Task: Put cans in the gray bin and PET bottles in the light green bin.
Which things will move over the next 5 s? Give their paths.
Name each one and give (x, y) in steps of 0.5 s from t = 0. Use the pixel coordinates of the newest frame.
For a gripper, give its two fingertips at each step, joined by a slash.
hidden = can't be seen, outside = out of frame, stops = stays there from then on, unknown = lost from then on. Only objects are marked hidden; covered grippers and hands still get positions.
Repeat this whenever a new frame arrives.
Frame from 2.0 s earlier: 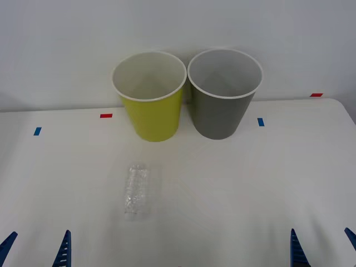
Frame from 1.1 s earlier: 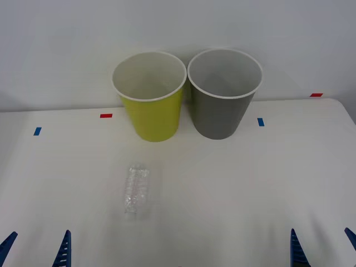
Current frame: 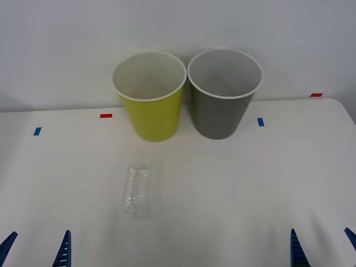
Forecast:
robot's left gripper: (66, 234)/(17, 235) (70, 239)/(23, 236) (85, 230)/(42, 221) (86, 222)/(45, 210) (85, 206)/(46, 195) (90, 194)/(53, 185) (103, 187)/(66, 180) (120, 183)/(85, 177) (135, 181)/(98, 176) (150, 176)/(115, 173) (157, 179)/(122, 175)

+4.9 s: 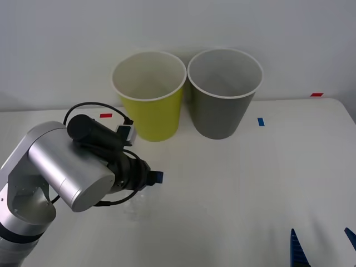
clear plastic PET bottle: (136, 191) (136, 191) (136, 191) (136, 191) (136, 191) (136, 191) (136, 191) (136, 191) (136, 190) (138, 187) (135, 178)
robot's left gripper: (157, 178)/(122, 174) (154, 179)/(120, 175) (151, 181)/(117, 177) (156, 182)/(123, 178) (155, 185)/(122, 180) (154, 189)/(122, 181) (153, 185)/(120, 180) (156, 187)/(125, 183) (143, 185)/(137, 184) (142, 184)/(141, 184) (139, 177)/(137, 177)

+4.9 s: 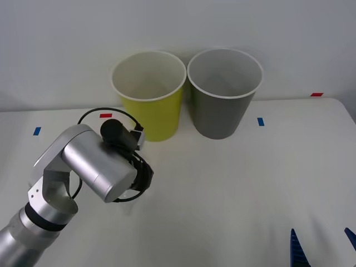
clear plastic PET bottle: (136, 180) (124, 166) (101, 143) (67, 113) (32, 68) (58, 32) (95, 22) (128, 18) (147, 21) (149, 24) (149, 79)
robot's left gripper: (139, 178)/(138, 178) (129, 160)/(128, 159) (110, 132)/(108, 132) (74, 104)/(72, 103) (41, 59)/(39, 59) (66, 20)/(64, 19) (102, 8)/(100, 7) (135, 1)/(133, 0) (158, 6)/(156, 6) (158, 8)/(156, 8) (170, 13)/(144, 7)

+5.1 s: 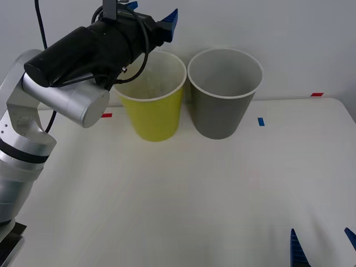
clear plastic PET bottle: (149, 97) (151, 107) stops
robot's left gripper: (174, 13)/(139, 6) (169, 19)/(131, 12) (134, 25)/(91, 18) (96, 59)/(51, 55) (74, 94)/(29, 94) (63, 109)/(19, 110) (54, 158)/(9, 156) (45, 205)/outside (37, 231)/outside (38, 240)/outside (38, 240)/outside

